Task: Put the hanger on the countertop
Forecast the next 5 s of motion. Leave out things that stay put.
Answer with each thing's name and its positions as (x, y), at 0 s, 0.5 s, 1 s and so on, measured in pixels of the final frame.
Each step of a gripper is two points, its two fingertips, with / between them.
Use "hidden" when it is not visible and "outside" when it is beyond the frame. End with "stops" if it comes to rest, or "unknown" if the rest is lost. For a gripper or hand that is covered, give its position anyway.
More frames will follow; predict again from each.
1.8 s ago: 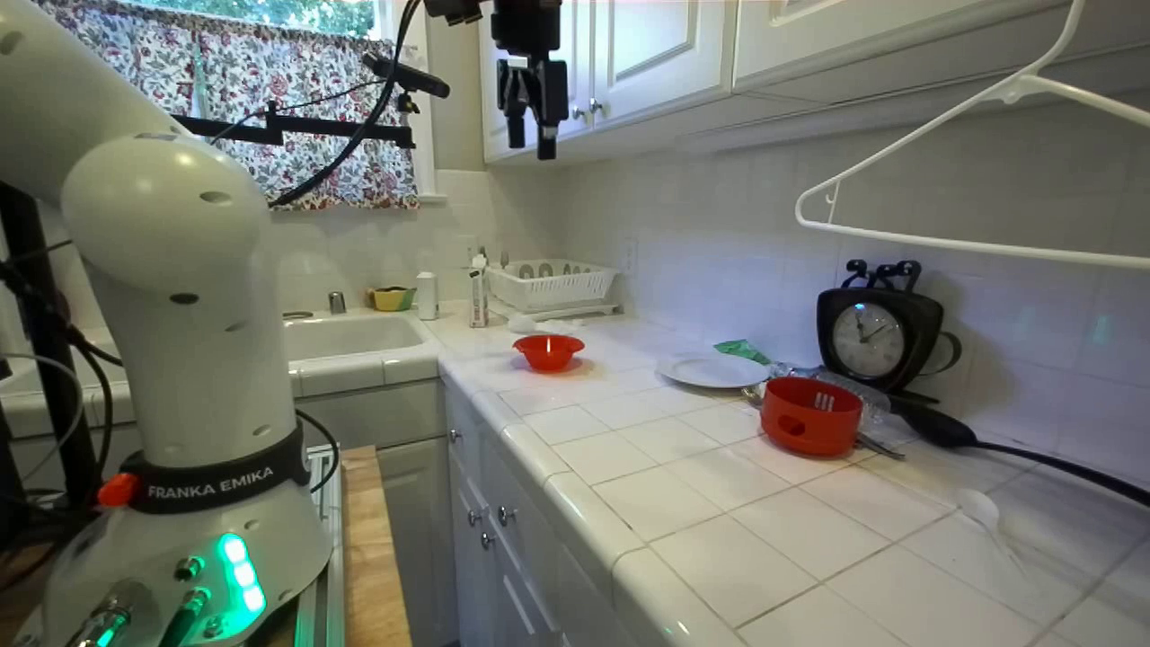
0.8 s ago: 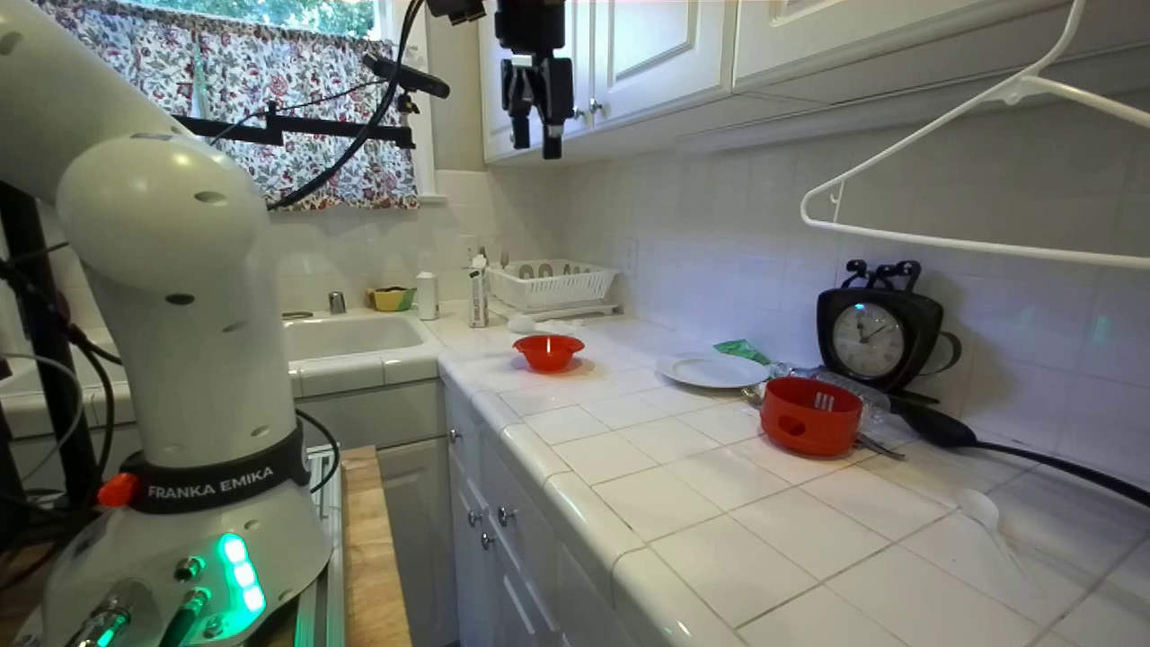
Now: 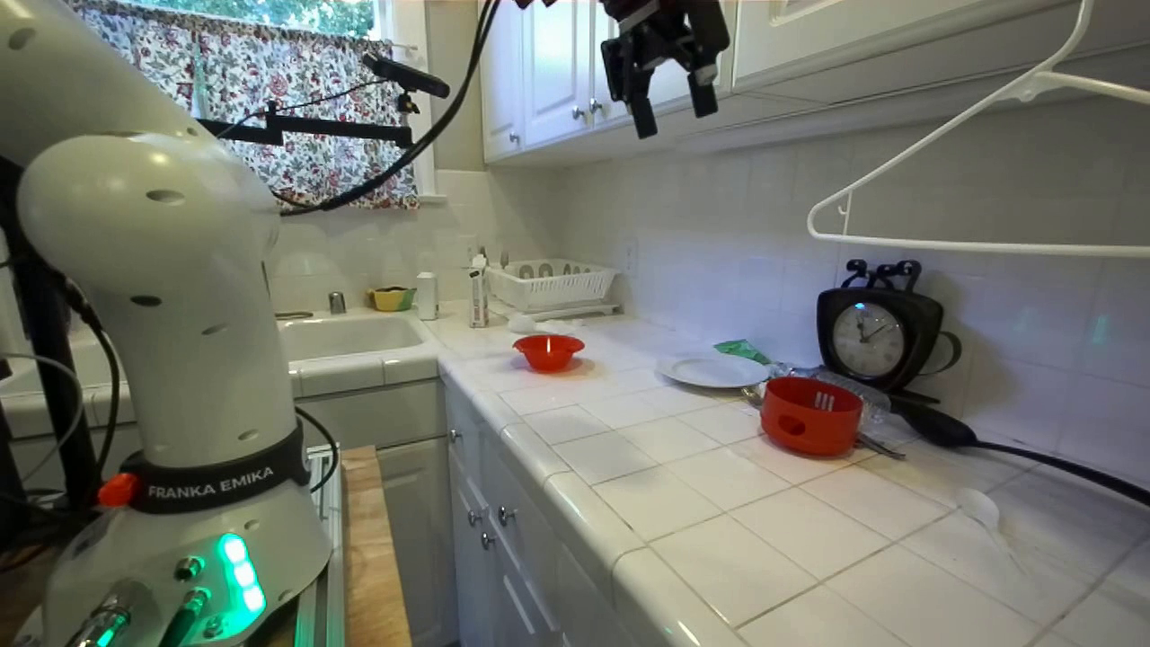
white plastic hanger: (1044, 167) (1045, 167) (1040, 169) (1038, 170) (1044, 168) (1049, 166) (1036, 167) (1036, 163) (1046, 150) (1035, 129) (1008, 115)
gripper: (706, 114)/(652, 136) (827, 84)/(753, 120) (843, 82)/(766, 118) (976, 40)/(866, 92) outside/(959, 61) (1135, 12)/(990, 64) (1148, 8)/(1024, 46) (1105, 40)/(1057, 51) (1100, 29)/(1084, 33) outside outside

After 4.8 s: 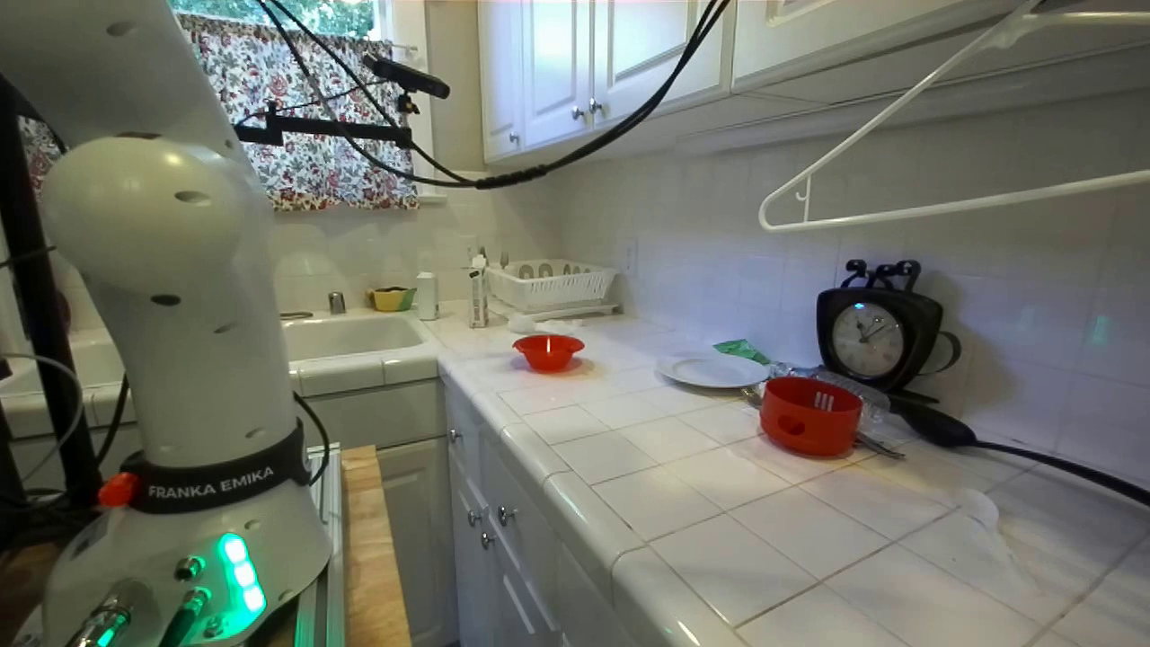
white plastic hanger: (1021, 111) (989, 120) (976, 114) (974, 88) (927, 129) (815, 222) (753, 315) (802, 404) (789, 460) (792, 482) (788, 515)
gripper: outside (1030, 15)/(1017, 19) (1020, 9)/(1009, 14) outside (968, 73)/(958, 76) (839, 196)/(833, 197) (796, 283)/(791, 283) (849, 353)/(843, 351) (844, 403)/(838, 400) (851, 425)/(846, 422) (849, 459)/(844, 455)

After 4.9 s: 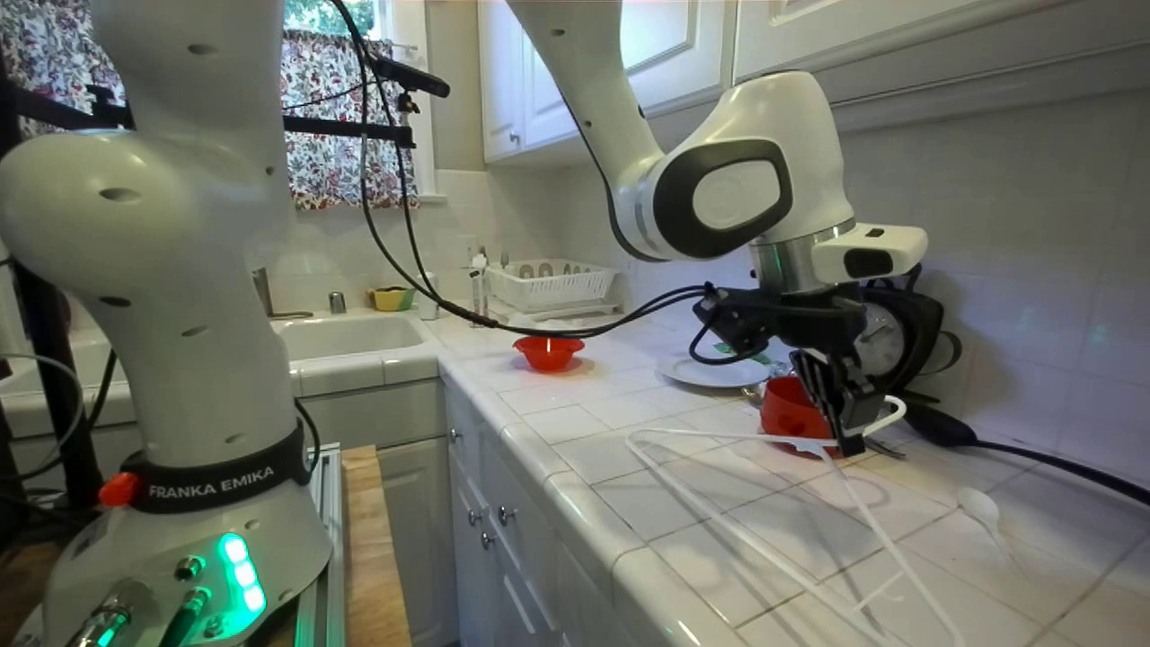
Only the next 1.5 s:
white plastic hanger: (791, 510) (782, 526) (777, 534) (776, 534)
gripper: (852, 451)/(847, 447) (844, 476)/(839, 472) (864, 483)/(839, 460) (853, 427)/(808, 394)

